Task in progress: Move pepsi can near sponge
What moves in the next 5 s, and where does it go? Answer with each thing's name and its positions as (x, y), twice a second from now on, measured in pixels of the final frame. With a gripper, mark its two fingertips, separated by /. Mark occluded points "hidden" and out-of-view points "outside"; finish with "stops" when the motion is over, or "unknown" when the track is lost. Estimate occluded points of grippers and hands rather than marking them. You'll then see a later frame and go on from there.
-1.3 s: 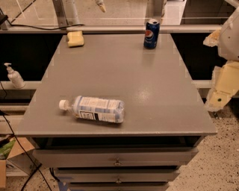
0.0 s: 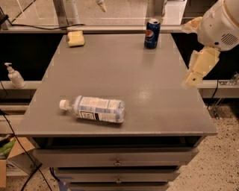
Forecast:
robot gripper: (185, 86)/(183, 29) (184, 87)/(182, 32) (180, 85)/(185, 35) (176, 72)/(186, 29) (171, 61)/(184, 23) (169, 64)/(182, 28) (160, 62)/(178, 31) (153, 54)/(174, 30) (148, 47)/(169, 27) (143, 42)/(163, 24) (139, 37)/(158, 22)

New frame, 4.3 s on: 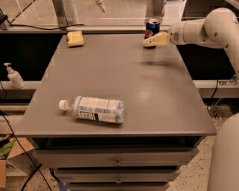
blue pepsi can: (152, 34) (152, 34) (151, 34) (150, 34) (149, 31) (149, 31) (139, 30) (124, 30) (106, 32) (91, 34) (88, 35)
robot gripper: (145, 44)/(164, 25) (140, 39)/(160, 22) (140, 36)/(155, 23) (141, 33)/(151, 25) (141, 30)/(148, 23) (140, 30)/(147, 23) (131, 30)/(138, 23) (115, 31)/(122, 23) (97, 33)/(103, 25) (82, 34)/(89, 26) (79, 34)/(86, 26)

